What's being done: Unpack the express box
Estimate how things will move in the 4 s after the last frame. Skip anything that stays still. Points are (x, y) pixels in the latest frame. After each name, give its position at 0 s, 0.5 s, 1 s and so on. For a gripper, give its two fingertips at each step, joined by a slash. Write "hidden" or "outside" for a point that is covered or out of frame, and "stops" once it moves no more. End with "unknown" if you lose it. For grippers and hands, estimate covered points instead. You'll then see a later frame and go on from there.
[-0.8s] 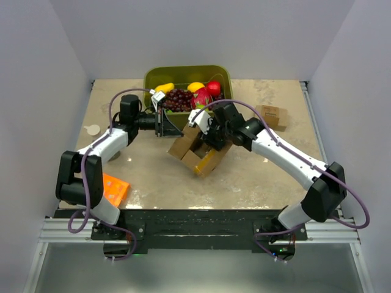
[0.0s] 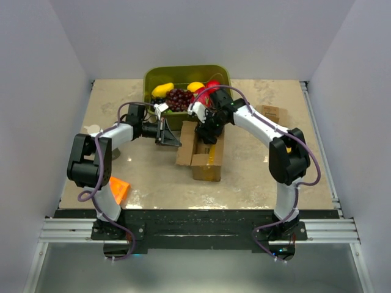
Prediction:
large open cardboard box with yellow tape: (204, 152) (205, 151) (203, 154) (203, 152) (202, 152) (204, 142) (191, 148) (174, 152) (169, 152)
small brown printed carton: hidden hidden (205, 148) (204, 145) (204, 147) (206, 136) (219, 127) (238, 126) (234, 132)
robot's left gripper: (181, 145)/(181, 145) (182, 144)/(182, 144) (180, 140)/(180, 140) (180, 139)/(180, 139) (180, 139)/(180, 139) (180, 139)/(180, 139) (173, 135)/(173, 135) (146, 139)/(146, 139) (138, 115)/(147, 122)
robot's right gripper: (206, 143)/(210, 130) (206, 146)/(207, 142) (204, 137)/(204, 137) (199, 130)/(201, 122) (204, 143)/(204, 140) (202, 123)/(202, 123) (212, 86)/(212, 86) (244, 121)/(244, 120) (236, 121)/(255, 111)

